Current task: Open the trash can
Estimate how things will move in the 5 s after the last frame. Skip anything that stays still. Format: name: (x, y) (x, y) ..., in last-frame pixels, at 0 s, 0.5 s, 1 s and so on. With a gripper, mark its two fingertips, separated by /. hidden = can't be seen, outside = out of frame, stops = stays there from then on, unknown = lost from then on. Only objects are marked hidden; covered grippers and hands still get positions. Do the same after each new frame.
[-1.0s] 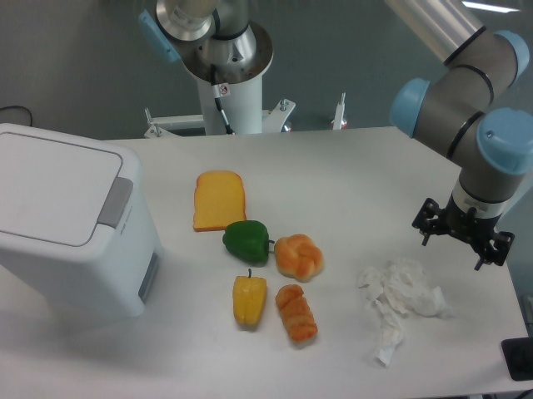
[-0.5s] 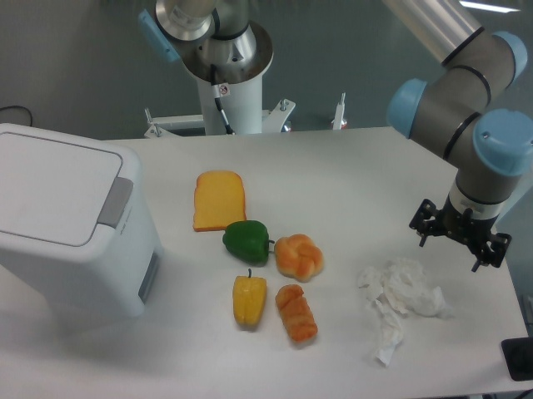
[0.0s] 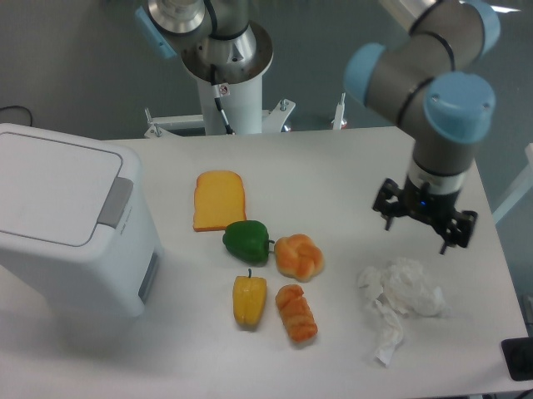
gripper: (442, 252)/(392, 229) (369, 228)/(315, 214) (270, 207)/(214, 196) (196, 203)/(135, 190) (180, 211)/(120, 198) (181, 212)/(122, 199) (183, 217)/(124, 204) (185, 219)/(126, 207) (186, 217)/(126, 204) (234, 228)/(177, 211) (354, 239)/(303, 221)

